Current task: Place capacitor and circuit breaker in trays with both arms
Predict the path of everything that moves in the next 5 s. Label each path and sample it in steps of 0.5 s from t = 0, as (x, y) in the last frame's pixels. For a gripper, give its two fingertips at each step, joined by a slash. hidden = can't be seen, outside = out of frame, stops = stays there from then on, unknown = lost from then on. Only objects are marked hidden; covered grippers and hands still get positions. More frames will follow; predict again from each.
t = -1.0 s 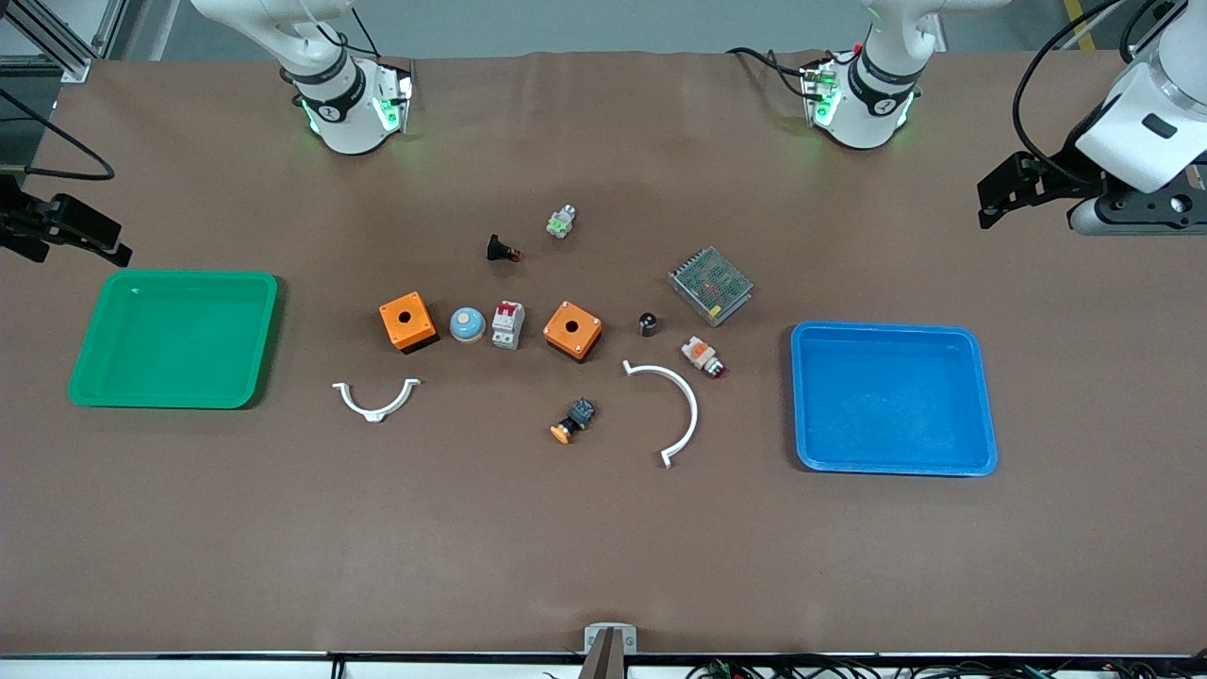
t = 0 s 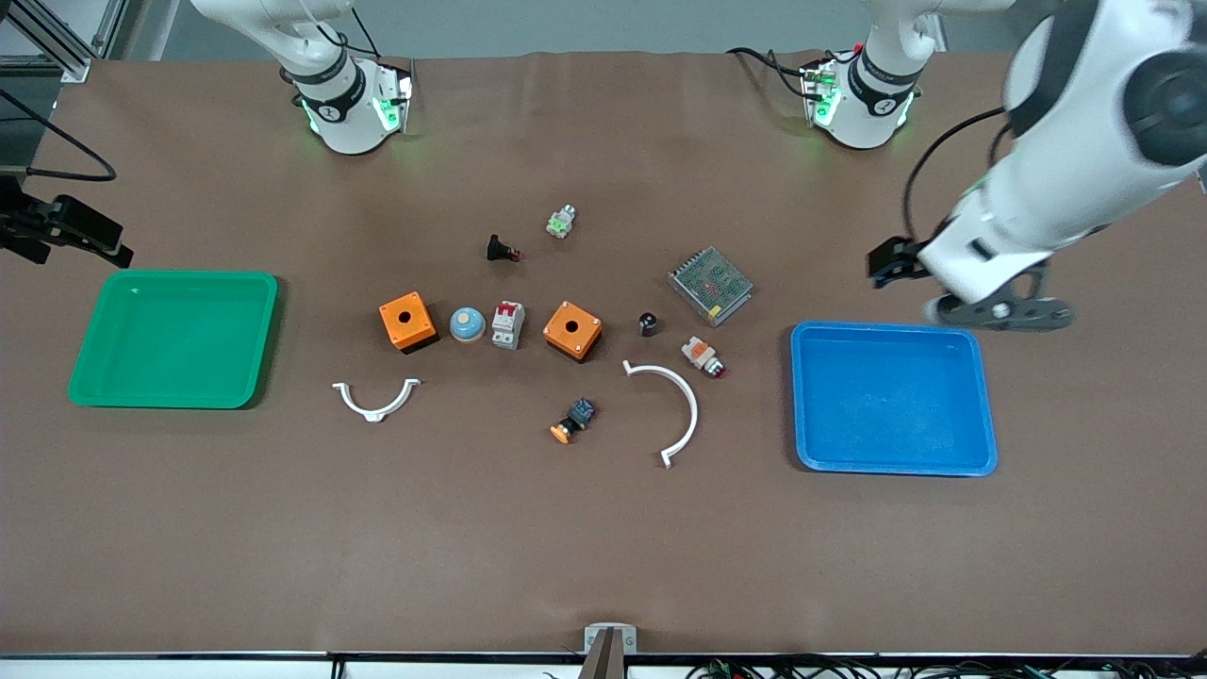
white and red circuit breaker: (507, 324) (507, 324) (507, 324) (507, 324) (507, 324) (507, 324) (507, 324) (507, 324) (507, 324) (459, 319) (366, 310)
robot's left gripper: (879, 282)/(951, 285) (740, 314)/(803, 311) (649, 336)/(699, 328) (625, 330)/(662, 322) (637, 327)/(667, 321) (634, 327)/(658, 321) (641, 340)/(658, 335) (748, 376)/(767, 369) (865, 400)/(885, 394) (902, 401)/(920, 395) (885, 402)/(905, 397)
robot's right gripper: (52, 258)/(129, 262) (96, 276)/(172, 276) (246, 311)/(310, 305) (390, 317)/(447, 318) (444, 324)/(497, 328) (461, 325)/(512, 328) (475, 318)/(525, 323) (481, 318)/(529, 323) (491, 319)/(520, 323) (495, 319)/(516, 322) (429, 301)/(452, 306)

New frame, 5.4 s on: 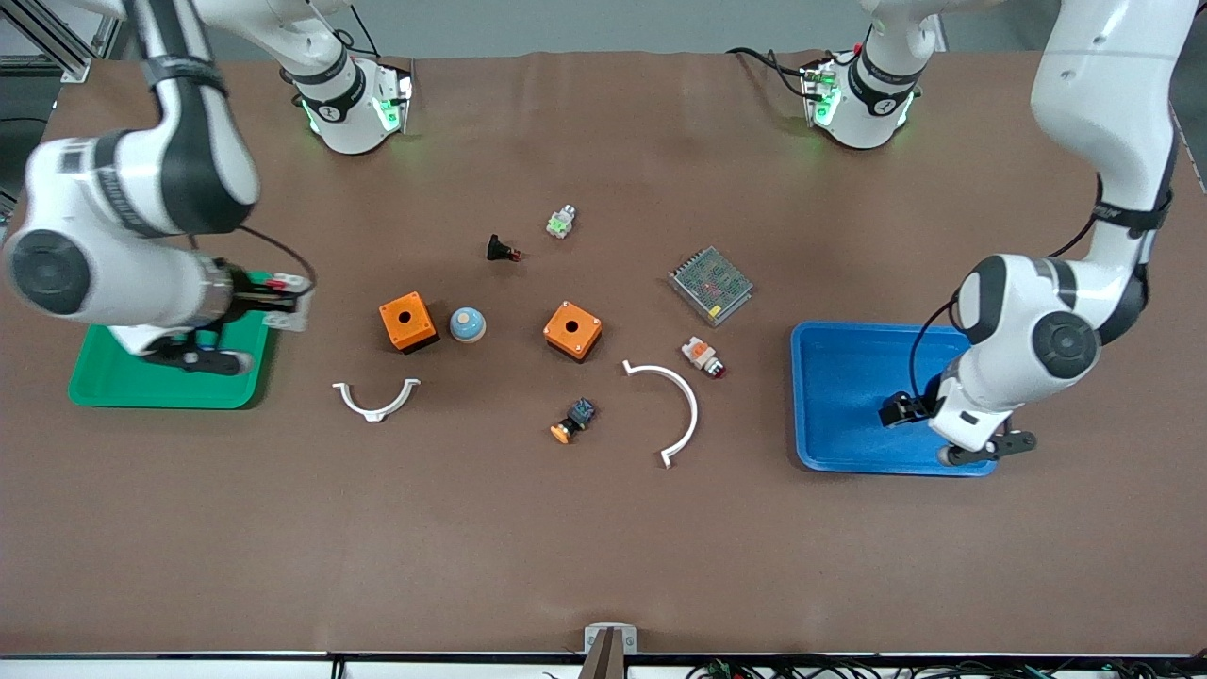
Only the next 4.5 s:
white and red circuit breaker: (287, 302) (213, 309) (152, 322) (146, 339) (159, 338) stops
robot's left gripper: (890, 422)/(938, 412) (962, 415)/(1028, 403) (1004, 340)/(1084, 331) (1035, 262)/(1119, 258) (1021, 251)/(1103, 249) (1004, 241)/(1085, 242) (1000, 227)/(1083, 227) stops
robot's right gripper: (267, 297)/(292, 301) (141, 300)/(166, 302) (128, 320)/(152, 320) (121, 335)/(143, 335) (139, 333)/(160, 334) (136, 335)/(171, 335) (97, 336)/(152, 335) (124, 301)/(188, 305) (78, 256)/(148, 259) (36, 238)/(112, 242)

